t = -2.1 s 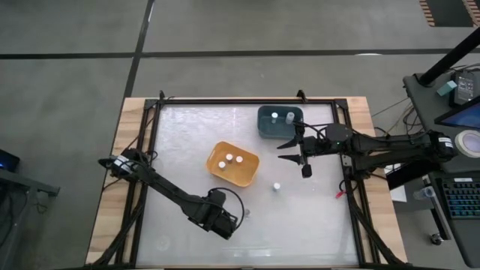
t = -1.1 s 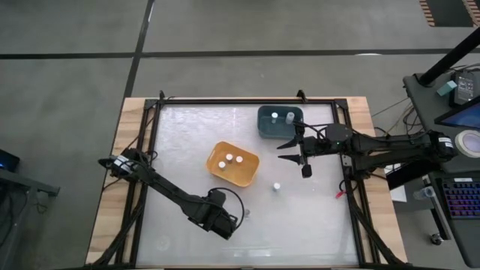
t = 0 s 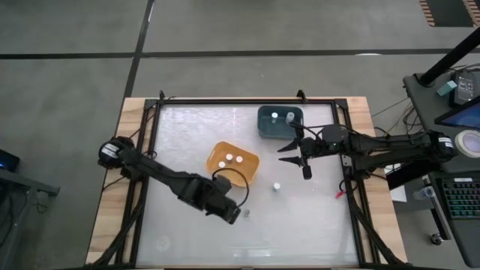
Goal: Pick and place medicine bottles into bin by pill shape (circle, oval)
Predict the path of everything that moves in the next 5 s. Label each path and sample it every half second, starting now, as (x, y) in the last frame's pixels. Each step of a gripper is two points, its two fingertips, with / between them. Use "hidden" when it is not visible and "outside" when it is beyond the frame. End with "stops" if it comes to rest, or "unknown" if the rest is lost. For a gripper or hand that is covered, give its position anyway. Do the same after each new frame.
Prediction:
robot's left gripper: (224, 204)/(227, 207) (235, 175)/(238, 178) (237, 165)/(241, 167) (234, 169)/(237, 171) (233, 169)/(236, 172) (233, 168)/(236, 171) (231, 168)/(237, 172) (237, 163)/(242, 169) (258, 187)/(258, 197) (250, 201)/(248, 211) (240, 195)/(237, 205)

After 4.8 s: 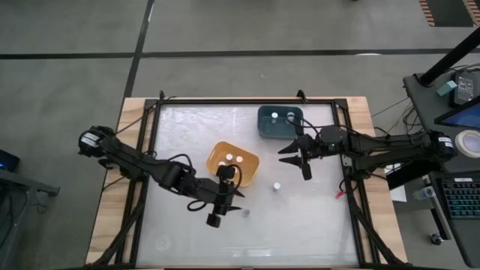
white-capped medicine bottle: (276, 187) (276, 187) (276, 187) (276, 187) (276, 187) (276, 187) (276, 187) (276, 187) (271, 181) (259, 165) hidden
robot's left gripper: (244, 197)/(242, 207) (233, 188)/(230, 197) (224, 179)/(222, 188) (223, 179)/(222, 189) (223, 179)/(222, 189) (223, 179)/(222, 189) (224, 179)/(222, 189) (224, 178)/(223, 188) (223, 178)/(222, 187) (219, 175)/(218, 185) (218, 174)/(217, 184)
robot's right gripper: (279, 160)/(278, 154) (281, 171)/(280, 166) (291, 159)/(294, 155) (297, 167)/(300, 163) (287, 192)/(289, 180) (278, 195)/(279, 183) (273, 193)/(274, 184) (273, 191)/(274, 187) (267, 185)/(267, 180) (254, 167)/(255, 162) (244, 164)/(245, 159)

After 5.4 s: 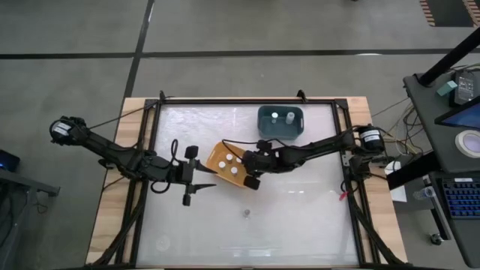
robot's left gripper: (217, 173)/(216, 183) (218, 173)/(217, 183) (218, 173)/(217, 183) (220, 174)/(219, 184) (223, 175)/(222, 185) (227, 175)/(226, 186) (238, 182)/(238, 192) (245, 189)/(245, 199) (252, 199)/(252, 208) (257, 204)/(257, 213) (254, 218)/(254, 227)
robot's right gripper: (245, 166)/(246, 161) (246, 166)/(248, 160) (245, 166)/(248, 157) (252, 172)/(254, 163) (263, 172)/(264, 163) (266, 172)/(267, 163) (266, 179)/(265, 170) (271, 177)/(270, 167) (287, 173)/(285, 163) (297, 166)/(297, 156) (299, 163)/(299, 153)

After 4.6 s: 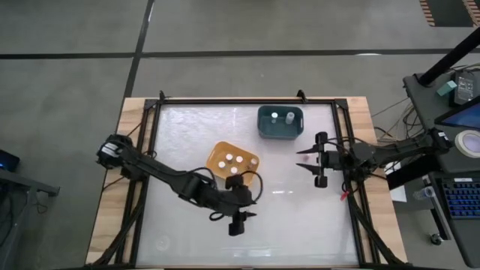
clear bottle with pink pills: (247, 214) hidden hidden hidden hidden hidden hidden hidden hidden (265, 205) (264, 200)
robot's left gripper: (256, 204)/(256, 214) (252, 222)/(252, 231) (250, 228)/(252, 237) (249, 219)/(251, 233) (252, 216)/(253, 229) (253, 210)/(254, 223) (250, 208)/(251, 221) (249, 212)/(250, 219) (252, 205)/(252, 210) (268, 205)/(267, 210) (263, 198)/(263, 203)
robot's right gripper: (297, 164)/(297, 154) (299, 164)/(299, 154) (299, 164)/(299, 154) (299, 164)/(299, 154) (299, 163)/(299, 153) (299, 164)/(299, 153) (299, 164)/(299, 153) (299, 164)/(299, 153) (299, 163)/(299, 153) (299, 163)/(299, 153) (288, 172)/(287, 162)

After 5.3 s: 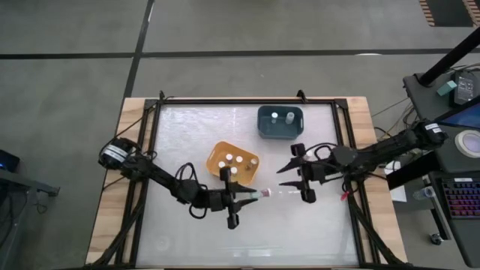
clear bottle with pink pills: (261, 194) (260, 191) (259, 186) (259, 186) (259, 186) (259, 186) (263, 177) (264, 166) (257, 158) (248, 152) hidden
robot's left gripper: (256, 193)/(257, 198) (255, 189)/(256, 194) (255, 184)/(257, 189) (255, 184)/(257, 189) (255, 180)/(257, 190) (251, 174)/(256, 189) (239, 170)/(244, 184) (221, 159)/(226, 174) (208, 149)/(214, 163) (202, 147)/(208, 160) (202, 147)/(208, 161)
robot's right gripper: (280, 183)/(278, 173) (271, 194)/(267, 179) (268, 194)/(265, 181) (264, 189)/(262, 182) (263, 189)/(262, 182) (263, 188)/(262, 182) (267, 179)/(266, 173) (271, 170)/(271, 164) (263, 160)/(263, 153) (250, 153)/(249, 147) (247, 160)/(246, 155)

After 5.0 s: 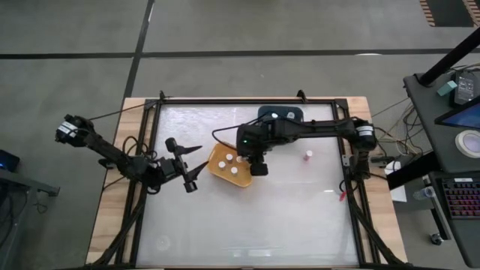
robot's left gripper: (202, 147)/(208, 161) (202, 147)/(208, 161) (202, 147)/(208, 161) (202, 147)/(208, 161) (202, 147)/(208, 161) (202, 147)/(208, 161) (202, 147)/(208, 161) (204, 150)/(209, 164) (210, 161)/(212, 175) (233, 171)/(235, 187) (242, 175)/(245, 190)
robot's right gripper: (247, 160)/(246, 155) (251, 161)/(251, 156) (255, 161)/(254, 156) (254, 161)/(254, 156) (249, 161)/(249, 156) (250, 165)/(250, 160) (247, 167)/(247, 159) (250, 170)/(250, 159) (258, 177)/(257, 165) (269, 172)/(267, 160) (276, 166)/(275, 154)

